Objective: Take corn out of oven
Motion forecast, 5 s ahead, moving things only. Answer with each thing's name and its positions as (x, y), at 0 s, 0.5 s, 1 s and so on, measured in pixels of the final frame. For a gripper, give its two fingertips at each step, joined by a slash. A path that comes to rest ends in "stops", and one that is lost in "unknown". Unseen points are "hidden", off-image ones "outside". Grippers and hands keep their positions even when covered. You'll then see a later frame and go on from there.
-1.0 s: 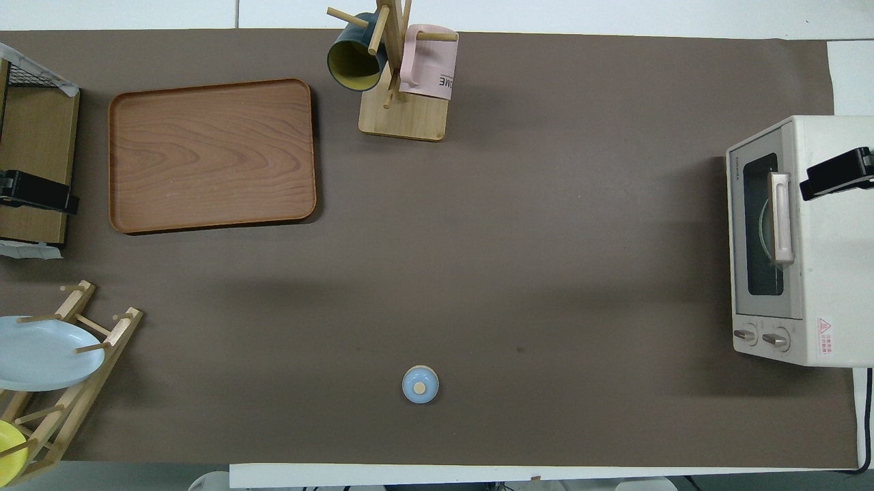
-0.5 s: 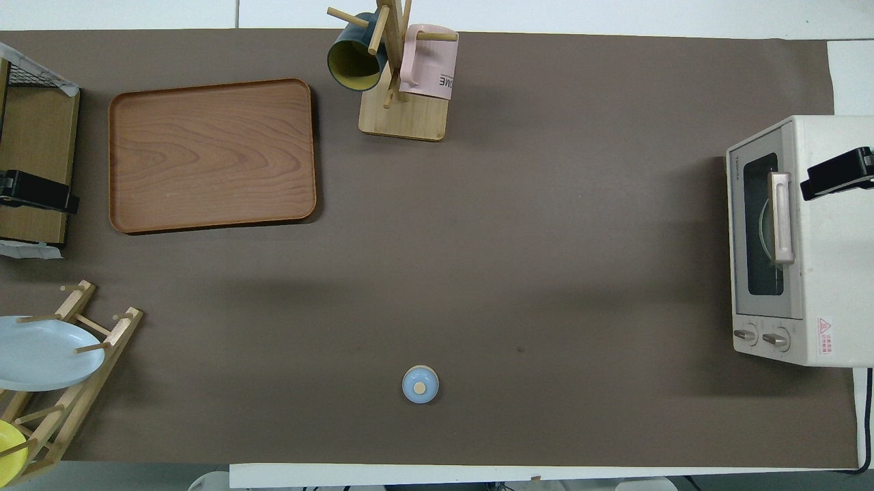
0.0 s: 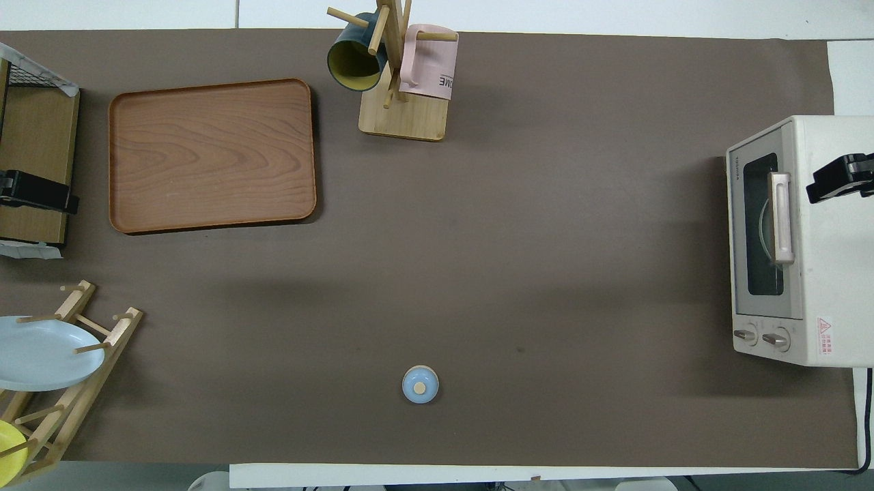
oven door with glass window: (763, 225) (763, 225) (763, 225) (763, 225) (754, 225) (703, 230) (690, 232) stops
light green plate: hidden hidden hidden hidden hidden (782, 233) (768, 233) (765, 233) (753, 235) hidden hidden
yellow corn cob: hidden hidden hidden hidden hidden (783, 237) (767, 237) (765, 237) (758, 237) hidden hidden
robot's right gripper: (866, 188)/(814, 195) (817, 190)/(816, 190) (785, 208)/(785, 208) (785, 215)/(784, 216) (763, 214)/(763, 214) (649, 207)/(648, 207) (631, 202)/(630, 202) (672, 198)/(645, 196) (722, 220)/(691, 215) (713, 223)/(693, 221) (689, 217)/(688, 217)

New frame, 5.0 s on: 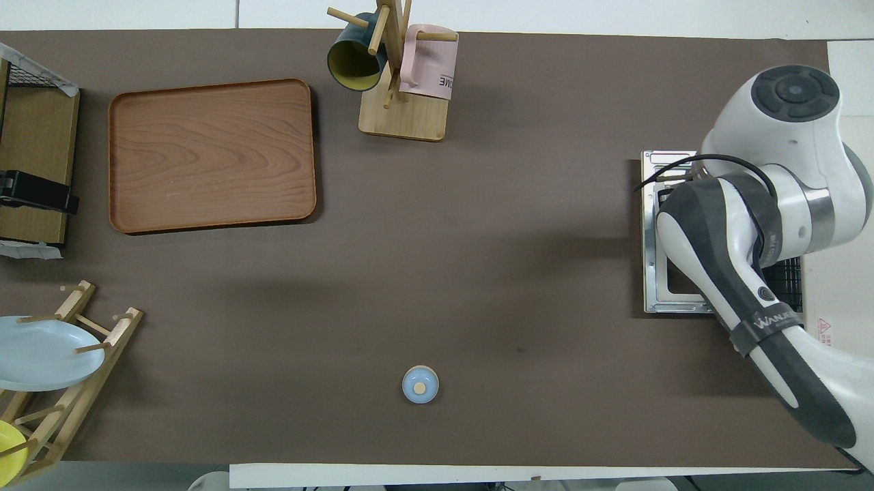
oven door with glass window: (690, 232) (690, 232) (690, 232) (690, 232) (690, 232) (690, 232) (691, 232) (706, 229) (747, 226) (763, 225) (763, 225)
light green plate: hidden (578, 214) (429, 236) stops
yellow corn cob: hidden (585, 214) (432, 238) (423, 233) (423, 233) (422, 232) (392, 216) (254, 172) (205, 154) stops
robot's left gripper: (68, 204)/outside (68, 204)/outside (57, 210)/outside (147, 217)/(83, 212) (406, 241)/(354, 244) (434, 228)/(388, 232) (409, 210)/(382, 214) (245, 156)/(217, 158) (222, 151)/(195, 152) (188, 134)/(135, 135) (41, 164)/outside
robot's right gripper: (689, 216)/(687, 217) (517, 204)/(516, 204) (383, 223)/(381, 222) (400, 196)/(375, 189) (569, 183)/(569, 183) (612, 215)/(611, 215) (631, 223)/(630, 223) (648, 222)/(648, 222) (754, 208)/(754, 208) (799, 192)/(770, 194) outside/(818, 179)

